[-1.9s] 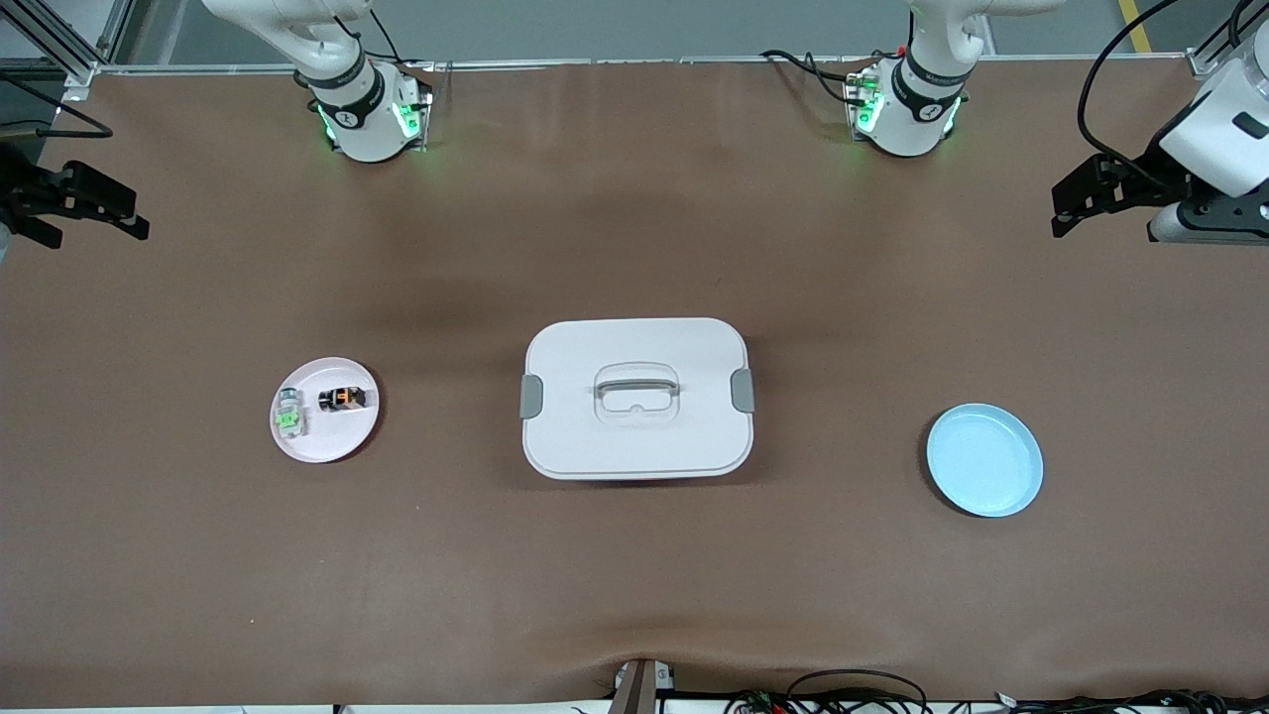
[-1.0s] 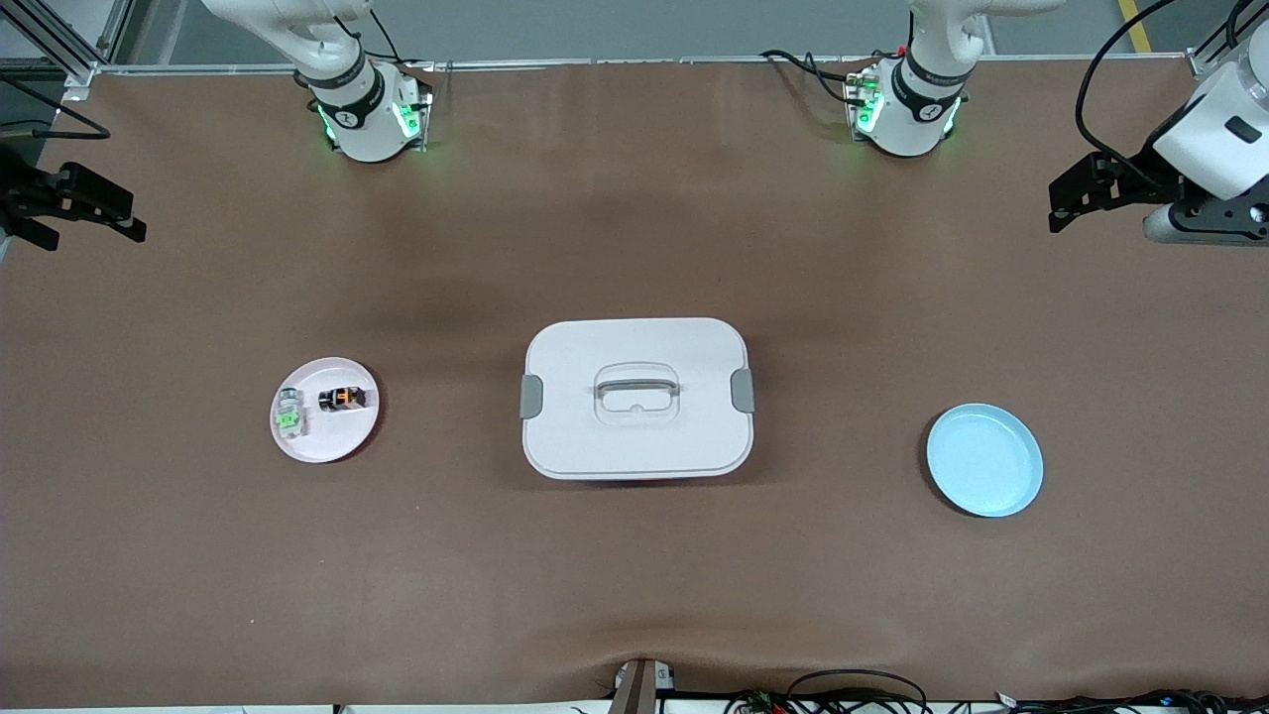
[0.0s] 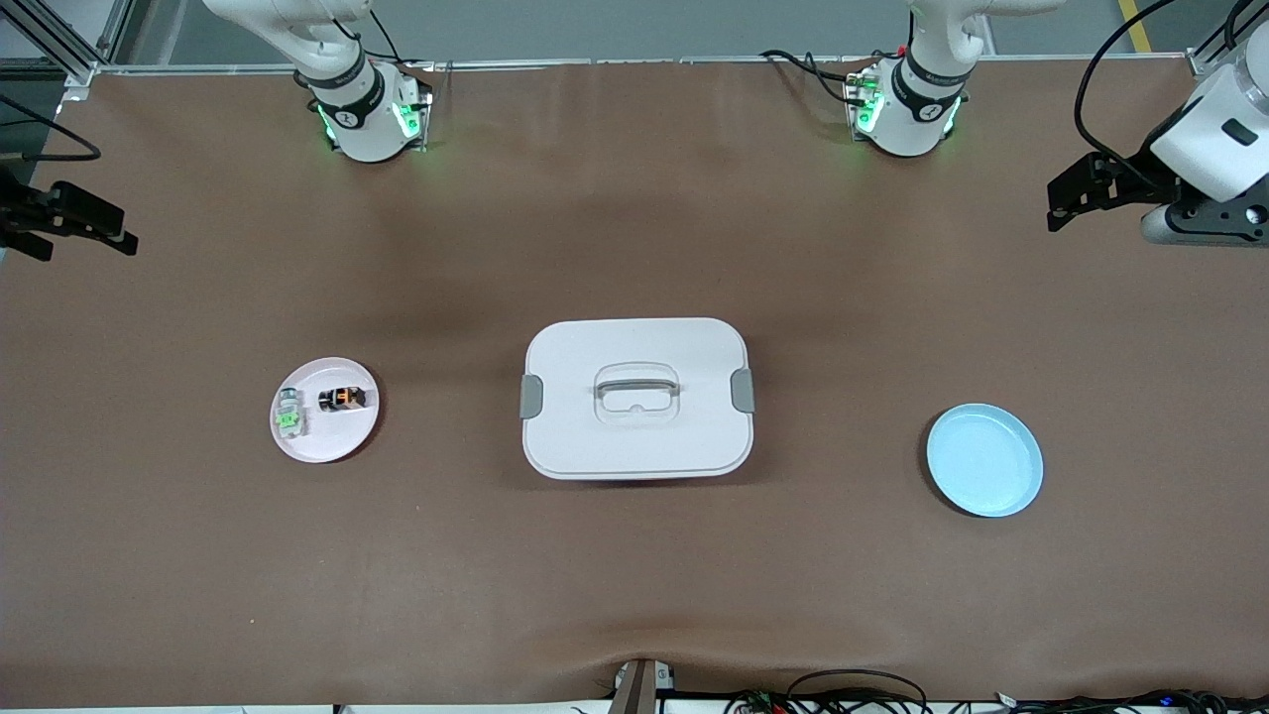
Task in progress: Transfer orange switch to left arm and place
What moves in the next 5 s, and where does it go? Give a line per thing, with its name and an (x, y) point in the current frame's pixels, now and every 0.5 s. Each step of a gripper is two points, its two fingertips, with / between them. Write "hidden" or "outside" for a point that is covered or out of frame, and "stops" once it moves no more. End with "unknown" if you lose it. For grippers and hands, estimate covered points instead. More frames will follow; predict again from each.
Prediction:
robot's right gripper: (54, 254)/(133, 249) (70, 279)/(146, 274) (119, 314)/(186, 314) (177, 335)/(236, 338) (220, 346)/(276, 348) (250, 362)/(304, 362) (275, 384)/(327, 384) (298, 395)/(349, 395) (302, 400)/(353, 399) stops

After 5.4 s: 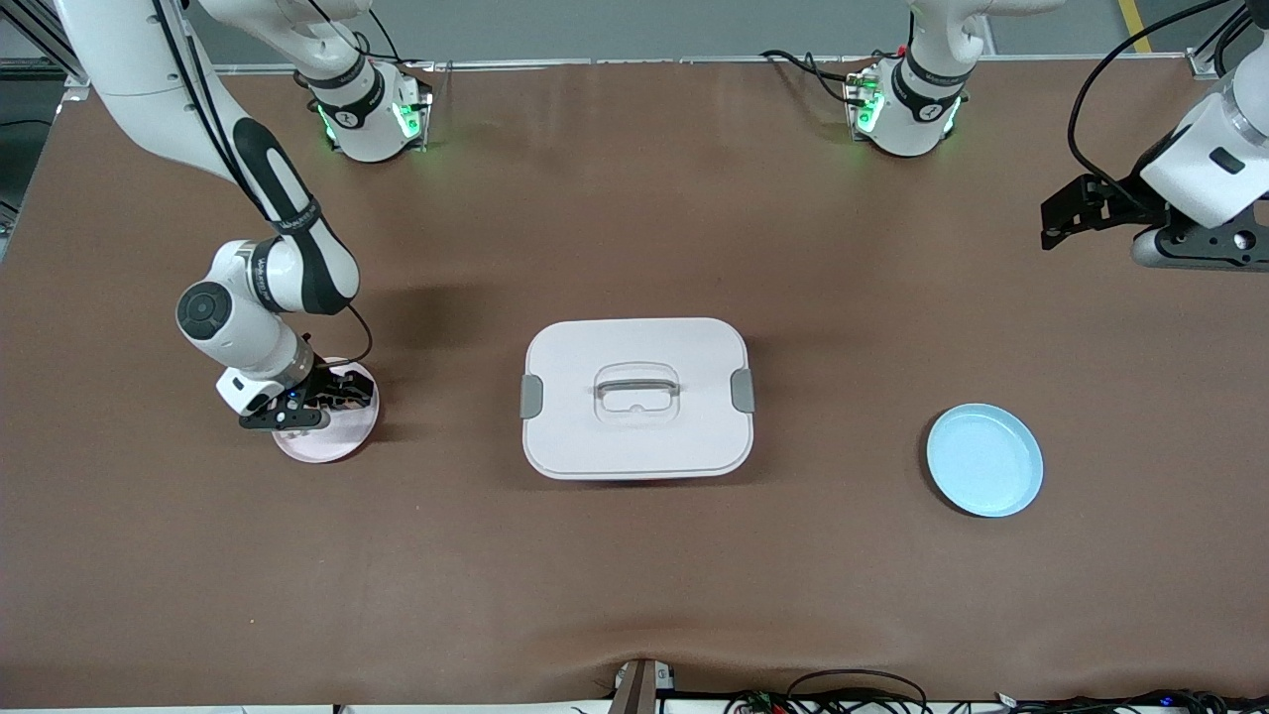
orange and black switch: (343, 399) (343, 399) (343, 397) (343, 395) (373, 398) (447, 389) (531, 377) (639, 357) (706, 332) (759, 313) (767, 311)
robot's left gripper: (1047, 242)/(1132, 247) (1047, 242)/(1131, 246) (1047, 241)/(1131, 245) (1047, 240)/(1131, 245) (1046, 240)/(1130, 245) (1046, 240)/(1130, 245) (1044, 240)/(1127, 245) (1031, 238)/(1114, 244) (952, 228)/(1029, 231) (874, 243)/(940, 248) (833, 263)/(885, 277)
robot's right gripper: (314, 403)/(363, 400) (322, 404)/(359, 401) (322, 404)/(359, 400) (323, 399)/(360, 397) (342, 392)/(381, 399) (423, 382)/(459, 401) (523, 348)/(553, 383) (634, 324)/(657, 365) (736, 293)/(753, 336) (760, 285)/(769, 332) (765, 287)/(773, 334)

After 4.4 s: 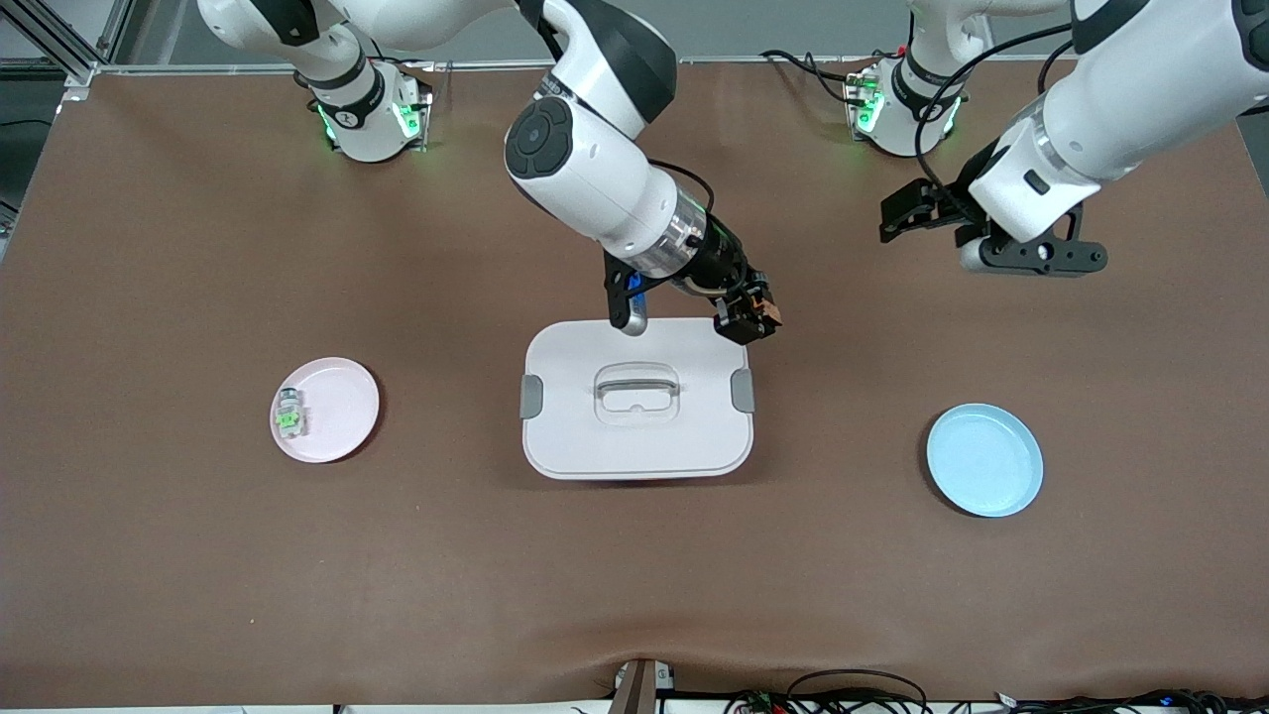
orange and black switch: (757, 313) (765, 311) (773, 309) (778, 297) (781, 294) (783, 294) (793, 296) (867, 316) (909, 337) (955, 367) (978, 403)
robot's left gripper: (887, 233)/(956, 238) (839, 257)/(894, 270) (806, 286)/(851, 298) (781, 297)/(824, 308) (769, 291)/(804, 302) (771, 293)/(790, 299) (782, 296)/(802, 303) (849, 307)/(872, 317) (894, 323)/(918, 338) (952, 353)/(972, 373) (993, 402)/(1006, 426)
robot's right gripper: (757, 285)/(769, 331) (764, 287)/(772, 334) (775, 281)/(782, 328) (788, 271)/(794, 319) (792, 269)/(797, 318) (793, 270)/(797, 319) (796, 268)/(801, 322) (794, 264)/(798, 330) (768, 272)/(782, 335) (697, 297)/(739, 344) (634, 358)/(694, 375)

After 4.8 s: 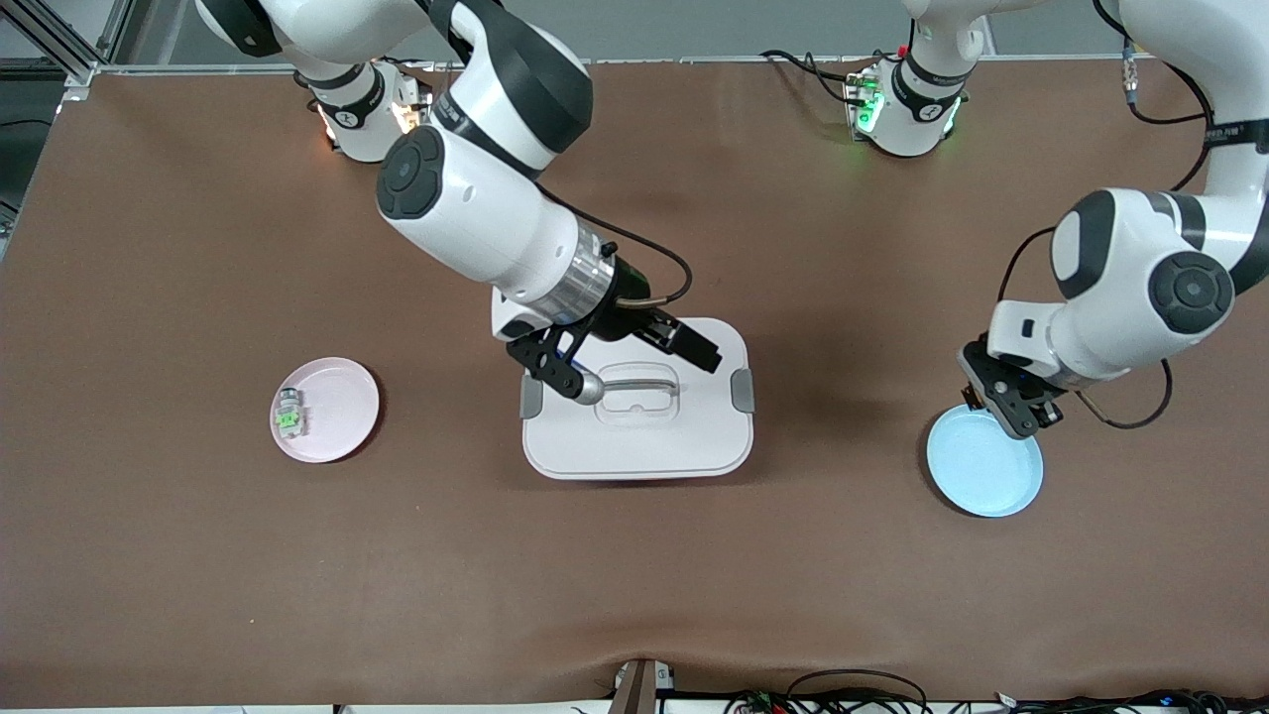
orange and black switch: (980, 395) (977, 416) (974, 437) (972, 454) stops
robot's left gripper: (977, 383)/(993, 406) (1000, 426)/(1008, 450) (978, 440)/(980, 463) (973, 440)/(975, 471) (995, 432)/(1006, 486) (1037, 395)/(1080, 451) (999, 362)/(1065, 396) (946, 348)/(1019, 350) (968, 355)/(1040, 346) (1028, 332)/(1104, 320) (1040, 274)/(1122, 265)
robot's right gripper: (661, 336)/(715, 364) (556, 406)/(625, 405) (403, 451)/(474, 429) (279, 442)/(353, 418) (223, 399)/(301, 384) (151, 366)/(229, 359) (134, 355)/(211, 350) (108, 353)/(185, 353) (32, 318)/(118, 321) (5, 314)/(93, 318) outside/(88, 312)

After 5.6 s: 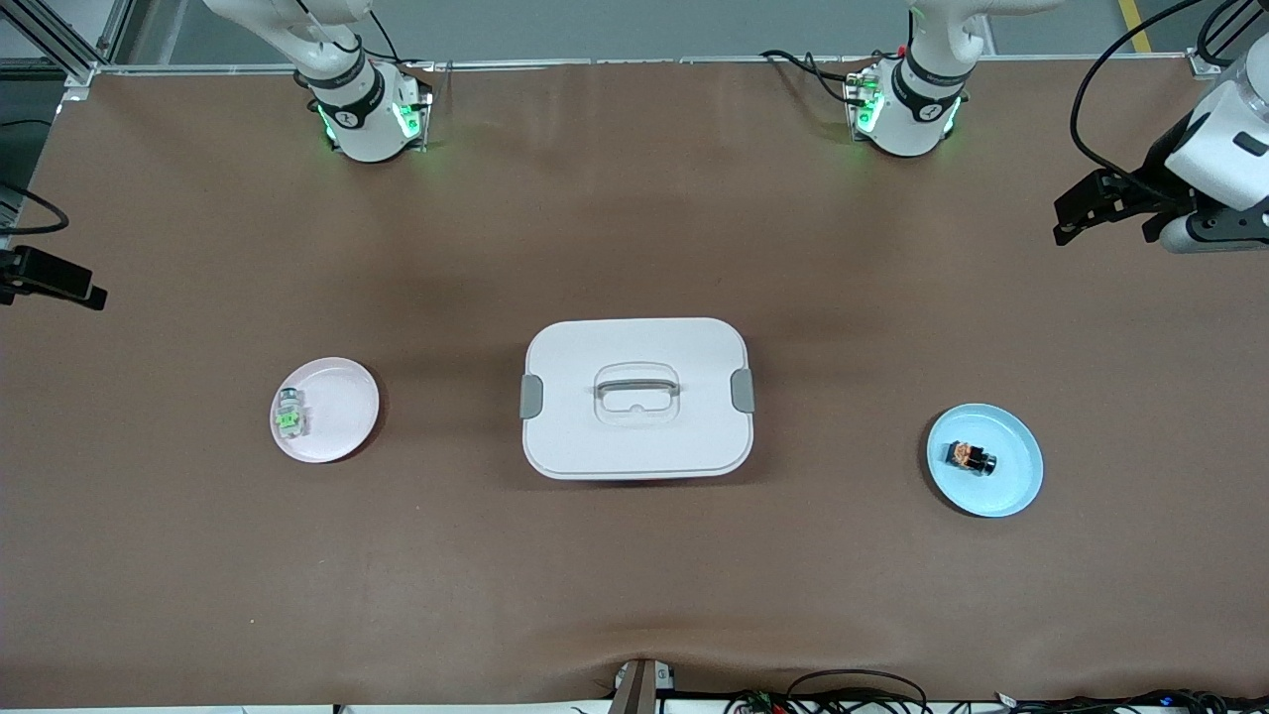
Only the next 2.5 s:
robot's right gripper: (17, 296)/(102, 301) (32, 275)/(114, 279) (39, 261)/(119, 266) (33, 253)/(114, 257) stops

